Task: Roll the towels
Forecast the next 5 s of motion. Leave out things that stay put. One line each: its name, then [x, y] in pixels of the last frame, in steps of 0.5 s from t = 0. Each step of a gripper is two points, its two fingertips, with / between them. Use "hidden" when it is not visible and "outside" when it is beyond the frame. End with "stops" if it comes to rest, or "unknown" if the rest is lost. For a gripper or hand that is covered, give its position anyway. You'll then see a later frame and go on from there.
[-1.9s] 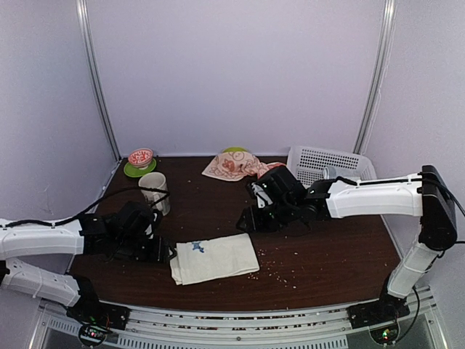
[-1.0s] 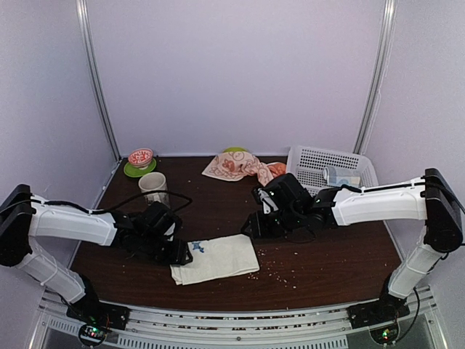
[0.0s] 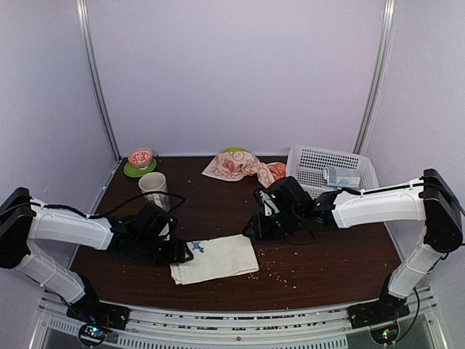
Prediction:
cream towel with blue motif: [214, 259] [219, 259] [221, 259] [217, 258] [213, 259] [208, 261] [208, 261] [219, 253] [225, 252] [232, 252] [238, 252]
robot's left gripper: [177, 259]/[193, 257] [184, 260]/[191, 258] [187, 260]/[188, 260] [185, 253]/[185, 253] [176, 256]/[176, 256] [171, 261]/[171, 261] [169, 262]/[169, 262] [183, 252]/[183, 252] [202, 251]/[202, 251] [199, 250]/[204, 250] [197, 237]/[204, 237]
robot's right gripper: [244, 232]/[253, 233] [246, 232]/[254, 232] [247, 230]/[256, 231] [248, 229]/[255, 230] [246, 232]/[256, 233] [242, 249]/[252, 250] [240, 254]/[242, 254] [258, 236]/[258, 236] [276, 240]/[276, 240] [274, 235]/[287, 235] [264, 240]/[274, 240]

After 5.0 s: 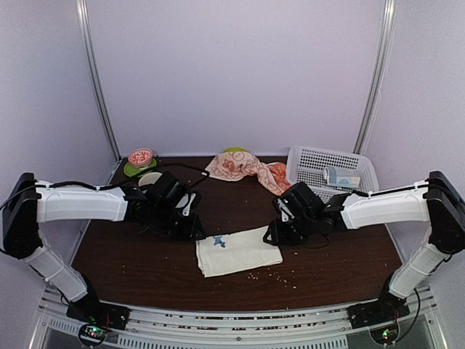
cream towel with blue motif: [238, 252] [237, 250] [232, 249] [232, 249] [232, 249] [231, 249] [233, 249] [245, 249] [256, 248] stops
robot's left gripper: [200, 237]/[205, 237] [206, 241]/[206, 241] [198, 236]/[211, 236] [204, 238]/[213, 239] [199, 253]/[206, 255] [200, 230]/[213, 231] [204, 232]/[215, 234] [204, 244]/[214, 247] [221, 245]/[230, 247] [223, 245]/[231, 247] [232, 235]/[241, 237]
robot's right gripper: [264, 240]/[273, 240] [263, 261]/[270, 260] [267, 244]/[278, 244] [252, 230]/[259, 231] [254, 226]/[261, 229] [272, 240]/[280, 243] [264, 250]/[271, 252] [287, 248]/[287, 248] [292, 239]/[293, 239] [281, 248]/[281, 248] [272, 252]/[272, 252]

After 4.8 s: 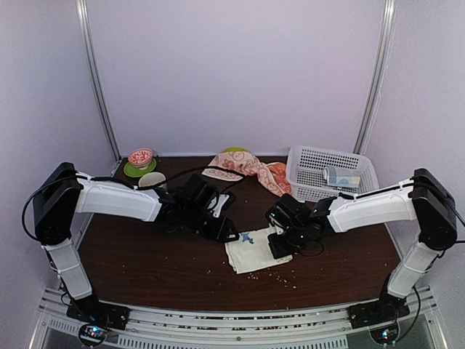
robot's left gripper: [230, 236]/[238, 238] [243, 235]/[251, 236] [262, 226]/[268, 225] [268, 229]/[273, 227] [265, 237]/[267, 236] [264, 236]/[265, 236] [261, 236]/[268, 234] [252, 226]/[260, 225] [265, 226]/[269, 225] [260, 233]/[262, 232] [260, 234]/[262, 234]
robot's right gripper: [273, 251]/[274, 251] [268, 253]/[272, 252] [264, 253]/[271, 252] [263, 253]/[271, 252] [263, 252]/[271, 251] [275, 238]/[284, 238] [274, 254]/[280, 253] [273, 253]/[278, 252] [273, 253]/[278, 252] [270, 248]/[277, 247] [271, 258]/[277, 258]

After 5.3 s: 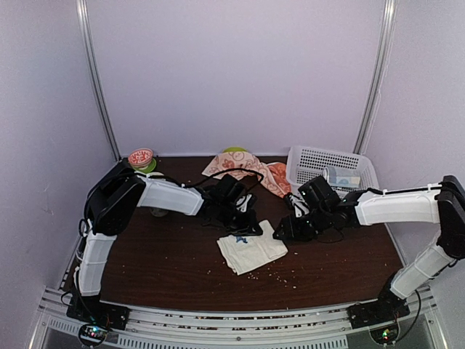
robot's left gripper: [260, 234]/[262, 234] [260, 235]/[262, 234] [260, 235]/[262, 235] [251, 239]/[259, 237] [239, 245]/[247, 244] [239, 246]/[245, 245] [239, 247]/[243, 246] [239, 247]/[243, 246] [239, 247]/[243, 246] [232, 242]/[239, 241] [239, 237]/[244, 236]
robot's right gripper: [273, 237]/[284, 238] [272, 242]/[284, 246] [274, 246]/[276, 246] [281, 239]/[283, 239] [282, 242]/[284, 241] [277, 246]/[279, 245] [270, 247]/[272, 246] [259, 252]/[264, 249] [249, 257]/[257, 252] [245, 262]/[255, 256] [243, 263]/[254, 256]

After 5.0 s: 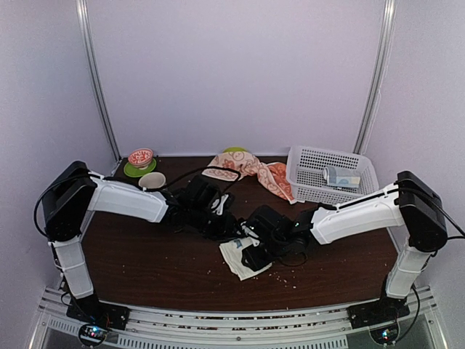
robot's left gripper: [239, 237]/[244, 236] [242, 241]/[246, 240] [243, 242]/[247, 241] [242, 243]/[245, 242] [237, 235]/[240, 234] [246, 236]/[248, 236] [245, 240]/[247, 240] [245, 241]/[246, 241] [245, 241]/[246, 241] [240, 242]/[244, 241] [230, 241]/[236, 241]
robot's right gripper: [243, 263]/[254, 256] [242, 263]/[255, 256] [247, 243]/[263, 237] [257, 256]/[272, 250] [257, 257]/[271, 250] [257, 257]/[271, 250] [258, 249]/[274, 245] [253, 248]/[269, 250] [251, 249]/[262, 251] [251, 251]/[254, 250] [253, 248]/[255, 247]

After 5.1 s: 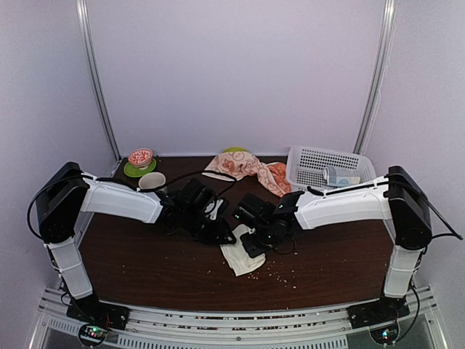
cream towel with blue motif: [243, 251] [243, 254] [243, 254] [244, 253] [246, 252] [242, 252] [236, 253] [230, 253] [228, 253] [226, 252] [224, 251]
robot's left gripper: [229, 242]/[235, 242] [230, 241]/[236, 241] [234, 247]/[237, 247] [237, 246]/[239, 246] [238, 246]/[240, 246] [238, 246]/[240, 246] [231, 246]/[237, 246] [217, 245]/[226, 245] [209, 249]/[215, 250] [212, 252]/[214, 252] [215, 252]/[215, 252]
robot's right gripper: [252, 248]/[254, 246] [252, 250]/[254, 248] [248, 252]/[251, 250] [250, 244]/[261, 240] [260, 246]/[271, 245] [246, 247]/[259, 245] [241, 249]/[255, 248] [238, 250]/[252, 248] [237, 250]/[252, 248] [234, 250]/[249, 247] [226, 248]/[242, 245]

